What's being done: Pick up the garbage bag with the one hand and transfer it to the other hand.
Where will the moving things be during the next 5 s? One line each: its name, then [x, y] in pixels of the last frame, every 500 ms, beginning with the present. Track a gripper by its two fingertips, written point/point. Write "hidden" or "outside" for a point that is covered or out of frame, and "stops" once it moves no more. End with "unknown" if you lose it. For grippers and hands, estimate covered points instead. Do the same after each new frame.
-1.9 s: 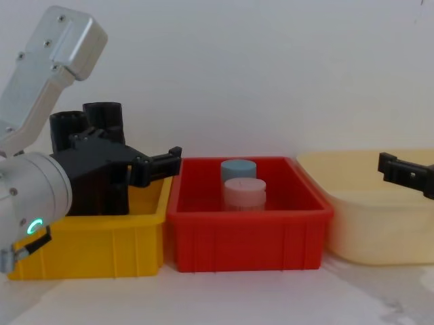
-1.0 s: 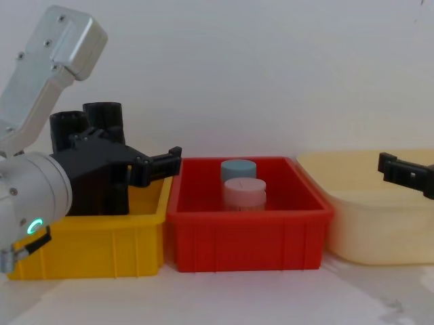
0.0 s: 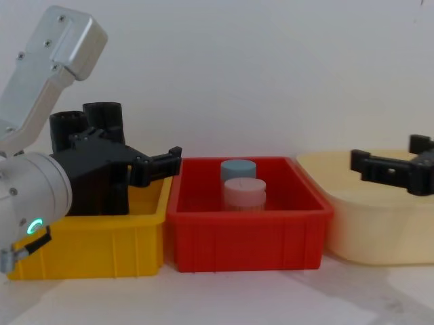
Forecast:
toothpick jar with pink lid: [245, 212] [245, 212] [245, 212] [245, 212] [245, 212] [249, 212] [252, 212] [273, 170] [313, 135] [363, 131] [410, 131]
robot's right gripper: [353, 158]/[408, 140] [286, 167]/[337, 143] [244, 181]/[293, 157] [228, 188]/[275, 163] [227, 200]/[270, 172] [225, 205]/[264, 178] [228, 203]/[257, 182] [242, 166]/[271, 147] [298, 73]/[331, 56] [368, 58]/[403, 40] [383, 115]/[415, 96]

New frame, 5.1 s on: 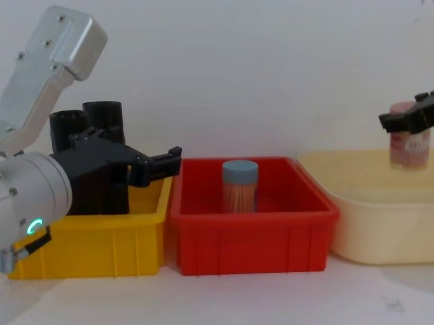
toothpick jar with pink lid: [410, 136] [413, 194] stops
black garbage bag roll: [77, 179] [77, 179] [77, 179] [77, 179] [77, 179] [77, 179] [77, 179] [76, 179] [74, 178] [84, 152] [121, 101]
robot's left gripper: [124, 127]/[181, 149] [124, 127]/[181, 149] [127, 126]/[184, 147] [121, 135]/[177, 156] [77, 150]/[137, 168] [51, 143]/[111, 159] [44, 137]/[103, 150] [52, 138]/[105, 149] [67, 140]/[97, 146] [79, 124]/[102, 128] [109, 40]/[130, 41]
robot's right gripper: [383, 120]/[415, 100] [379, 147]/[422, 117] [379, 153]/[422, 124] stops

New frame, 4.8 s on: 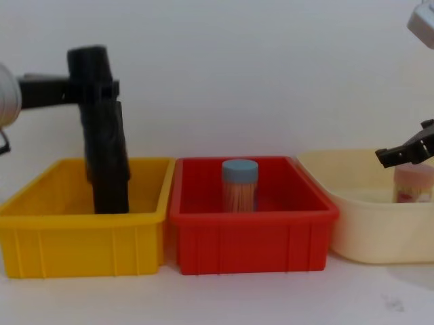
black garbage bag roll: [100, 115] [154, 80] [200, 70] [224, 90] [228, 97] stops
robot's left gripper: [95, 79]/[117, 82] [142, 7]/[162, 7] [206, 35]/[225, 35] [226, 54]/[244, 57] [231, 60]/[248, 63] stops
robot's right gripper: [380, 156]/[422, 126] [380, 156]/[422, 126] [380, 156]/[422, 126] [379, 152]/[421, 122] [366, 130]/[407, 100] [324, 149]/[358, 119] [269, 166]/[299, 138] [247, 137]/[276, 114] [229, 136]/[257, 116] [203, 136]/[231, 119] [194, 133]/[215, 121]

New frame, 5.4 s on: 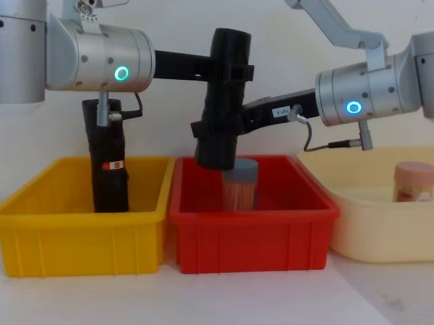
toothpick jar with pink lid: [413, 194] [413, 194] [418, 194] [428, 193] [432, 193] stops
black garbage bag roll: [224, 99] [237, 106] [287, 107] [343, 90] [365, 89] [364, 105] [366, 123] [368, 140] [370, 158] stops
cream plastic tub: [392, 203] [392, 203] [397, 202] [406, 201] [410, 201] stops
robot's left gripper: [232, 63]/[252, 66] [223, 61]/[263, 68] stops
robot's right gripper: [193, 132]/[210, 122] [212, 134]/[230, 124] [261, 136]/[280, 126] [323, 109]/[345, 100] [349, 88]/[371, 79] [341, 118]/[362, 108] [334, 146]/[366, 128] [337, 146]/[370, 127] [362, 129]/[398, 110] [382, 125]/[419, 106] [388, 124]/[425, 105]

